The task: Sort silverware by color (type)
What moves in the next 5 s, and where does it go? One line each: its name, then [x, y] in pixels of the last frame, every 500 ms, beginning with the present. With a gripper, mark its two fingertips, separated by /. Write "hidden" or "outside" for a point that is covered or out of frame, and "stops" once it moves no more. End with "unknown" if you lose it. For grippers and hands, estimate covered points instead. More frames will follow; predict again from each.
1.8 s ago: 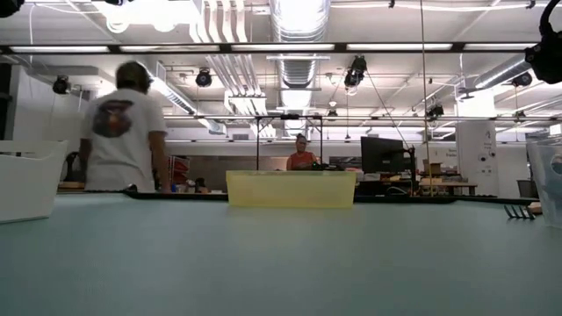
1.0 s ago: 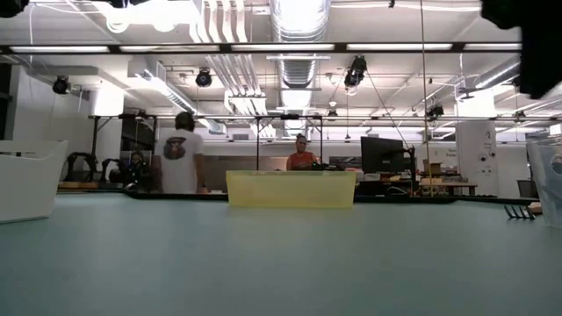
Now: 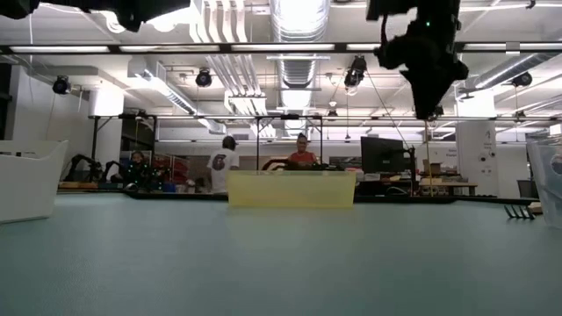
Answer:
fork with wooden handle: [531, 211] [531, 211] [531, 211] [531, 211] [531, 211] [531, 211] [528, 211] [521, 210] [492, 206] [433, 152] [350, 90]
robot's left gripper: [188, 2]/[188, 2] [198, 5]/[198, 5] stops
robot's right gripper: [420, 119]/[423, 119] [448, 131]/[448, 131] [505, 161]/[501, 161] [526, 180]/[520, 181] [529, 188]/[517, 189] [556, 195]/[532, 197] [541, 212]/[517, 212] [525, 217]/[514, 216] [505, 211]/[503, 211] [430, 155]/[429, 155] [346, 87]/[346, 88]

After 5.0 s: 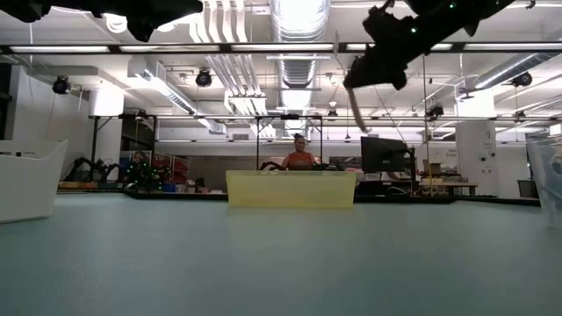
fork with wooden handle: [350, 90] [319, 77] [287, 65] [285, 64] [284, 64] [283, 63] [278, 61] [260, 58] [241, 55] [224, 66] [211, 74]
robot's left gripper: [201, 7]/[201, 7] [202, 7]/[202, 7] [228, 24]/[228, 24] [256, 59]/[261, 55] [270, 80]/[282, 80] [279, 78]/[290, 78] [282, 80]/[284, 80] [274, 76]/[276, 75] [229, 83]/[230, 82] [204, 88]/[204, 85] [185, 88]/[185, 83]
robot's right gripper: [346, 87]/[346, 88] [302, 60]/[303, 61] [287, 54]/[288, 56] [282, 49]/[283, 51] [282, 54]/[284, 56] [283, 53]/[285, 54] [282, 50]/[284, 52] [278, 49]/[287, 59] [270, 60]/[277, 64] [249, 33]/[250, 29] [241, 72]/[235, 62]

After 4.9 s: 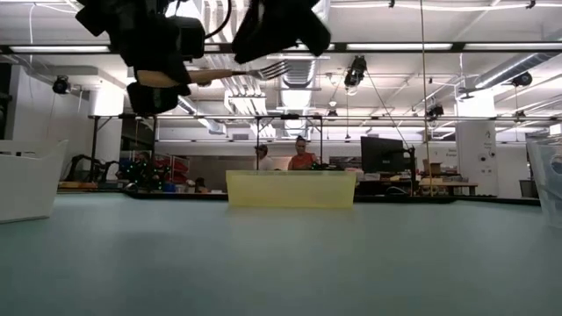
fork with wooden handle: [211, 75] [212, 73] [213, 72] [221, 77] [236, 88] [251, 108] [270, 137] [284, 155] [287, 168] [288, 183] [288, 194]
robot's left gripper: [186, 89]/[186, 84] [185, 87]/[185, 82] [187, 85]/[187, 80] [194, 85]/[194, 74] [203, 70]/[204, 59] [182, 45]/[181, 36] [183, 48]/[182, 40] [191, 34]/[192, 30] [194, 29]/[195, 26] stops
robot's right gripper: [239, 60]/[236, 51] [235, 88]/[229, 79] [231, 82]/[229, 79] [232, 83]/[231, 81] [252, 99]/[251, 98] [260, 113]/[260, 112] [272, 145]/[272, 145] [292, 159]/[292, 159] [289, 172]/[290, 172] [288, 188]/[289, 188] [287, 191]/[287, 191]

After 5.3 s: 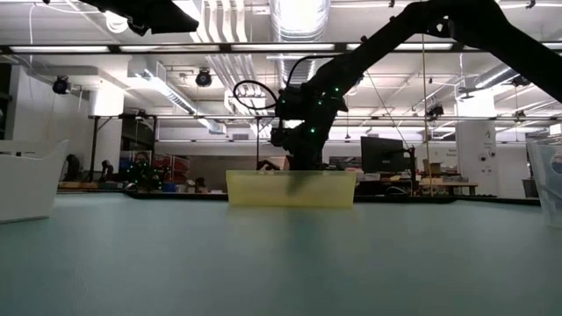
robot's left gripper: [195, 29]/[196, 26] [195, 29]/[196, 26] [194, 30]/[196, 26] [178, 31]/[174, 23] [147, 27]/[142, 18] [140, 37]/[134, 27] [147, 57]/[142, 47] [151, 72]/[146, 63] [152, 79]/[148, 70] stops
robot's right gripper: [289, 192]/[290, 192] [286, 190]/[287, 191] [280, 167]/[281, 167] [283, 104]/[283, 105] [342, 82]/[341, 83] [384, 75]/[383, 76] [418, 90]/[417, 91] [437, 92]/[435, 94] [431, 114]/[430, 115] [432, 105]/[431, 107] [431, 105]/[430, 106]

